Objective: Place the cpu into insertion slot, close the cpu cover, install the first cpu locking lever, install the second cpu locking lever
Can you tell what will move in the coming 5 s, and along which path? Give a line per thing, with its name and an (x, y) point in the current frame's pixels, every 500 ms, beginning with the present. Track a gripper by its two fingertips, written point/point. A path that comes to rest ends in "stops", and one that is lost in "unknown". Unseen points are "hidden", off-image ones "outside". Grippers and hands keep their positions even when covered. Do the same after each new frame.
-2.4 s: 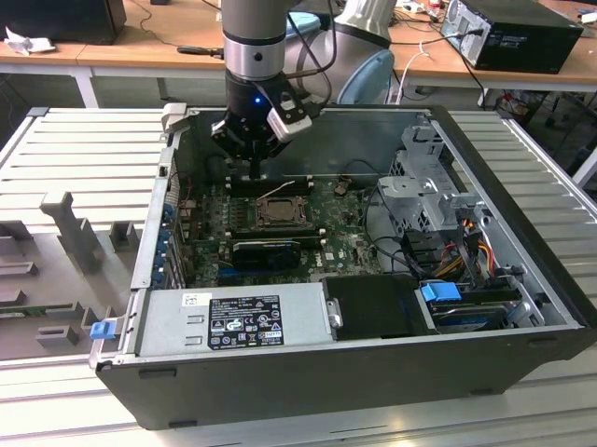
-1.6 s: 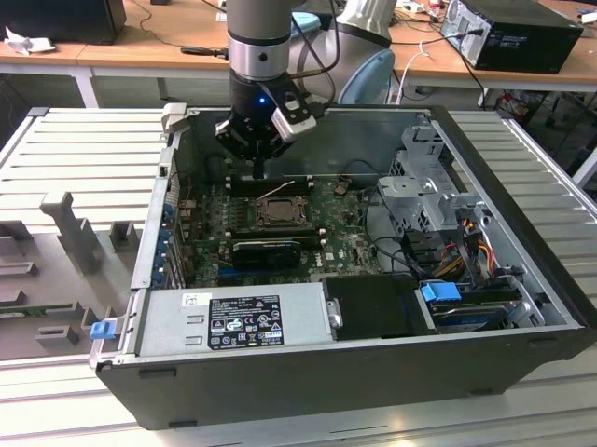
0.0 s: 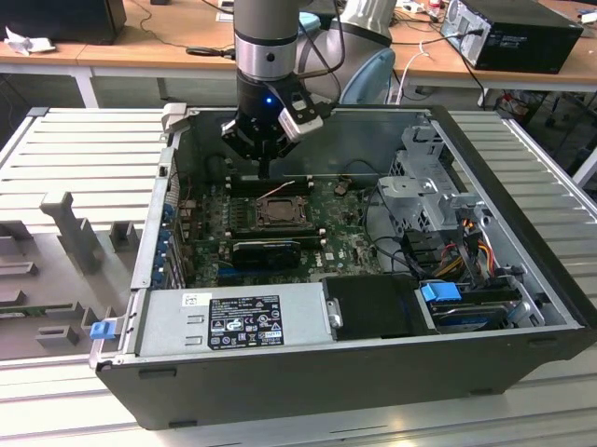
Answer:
gripper: (264, 178)/(263, 178) (265, 178)/(265, 178) (267, 178)/(266, 178) (269, 178)/(269, 178) (272, 178)/(271, 178) (272, 175)/(272, 175) (274, 179)/(273, 179) (274, 180)/(274, 180) (274, 180)/(274, 180) (278, 181)/(278, 181) (281, 184)/(281, 184)

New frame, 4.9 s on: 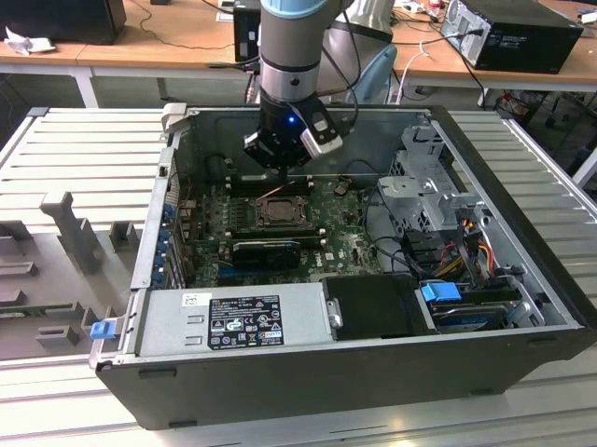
gripper: (281, 183)/(281, 183) (282, 186)/(282, 186) (286, 189)/(285, 189) (287, 192)/(287, 192) stops

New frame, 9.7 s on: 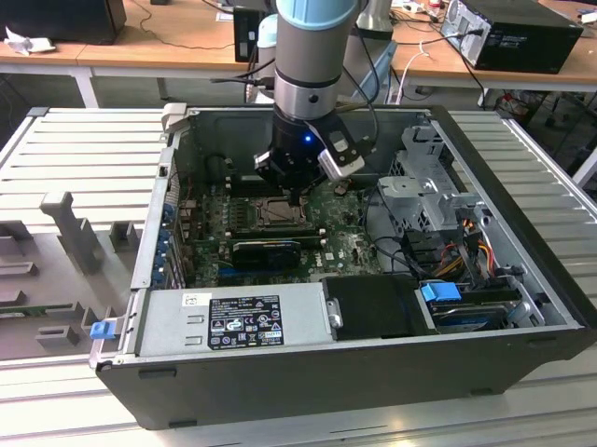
gripper: (294, 204)/(293, 204) (294, 207)/(294, 207) (294, 206)/(294, 206) (295, 209)/(294, 209) (295, 210)/(295, 210) (294, 203)/(294, 203) (292, 196)/(291, 196) (291, 203)/(291, 203) (292, 212)/(292, 212) (289, 218)/(288, 218) (273, 222)/(273, 222)

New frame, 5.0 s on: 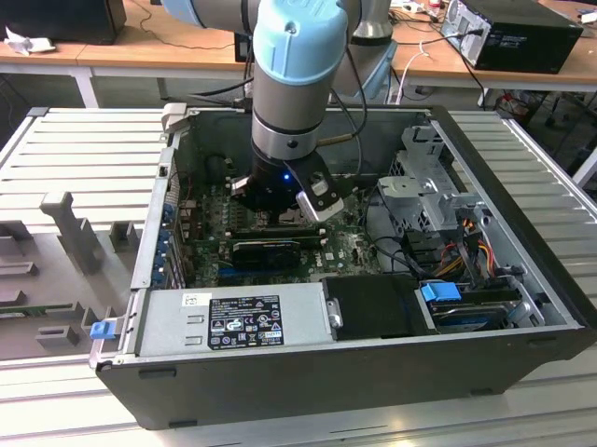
gripper: (273, 222)/(273, 222) (269, 225)/(269, 225) (265, 223)/(264, 223) (260, 225)/(260, 225) (256, 228)/(256, 228) stops

